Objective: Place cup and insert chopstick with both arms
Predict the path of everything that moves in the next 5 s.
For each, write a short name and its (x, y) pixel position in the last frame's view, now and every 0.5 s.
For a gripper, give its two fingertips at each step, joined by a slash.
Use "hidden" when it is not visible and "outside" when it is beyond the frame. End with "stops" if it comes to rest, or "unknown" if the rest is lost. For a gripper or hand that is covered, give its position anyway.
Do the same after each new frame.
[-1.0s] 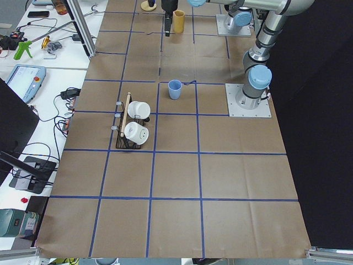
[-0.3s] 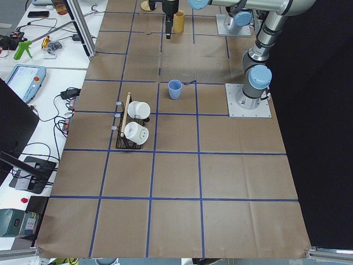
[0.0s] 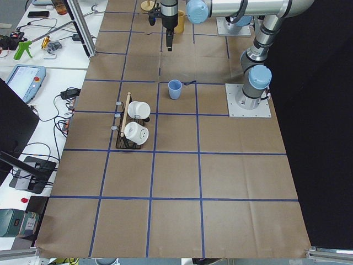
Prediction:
light blue cup: (175, 89) (175, 89) (175, 89) (171, 79) (164, 63) (159, 50) stops
right gripper: (169, 51)/(169, 47) (171, 67)/(171, 63) (173, 82)/(173, 79) (170, 77)/(170, 74) (163, 59)/(163, 56) (158, 45)/(158, 43) (159, 46)/(159, 43) (160, 41)/(160, 37) (161, 36)/(161, 33) (167, 36)/(167, 33) (168, 36)/(168, 33)

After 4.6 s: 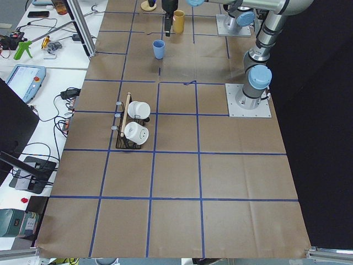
pink chopstick: hidden hidden (157, 25) (157, 31) (157, 36) (159, 38) (157, 39) (155, 40) stops
left gripper: outside outside (148, 11)/(148, 9) (149, 17)/(149, 15) (149, 23)/(149, 22) (150, 27)/(150, 24) outside outside outside outside outside

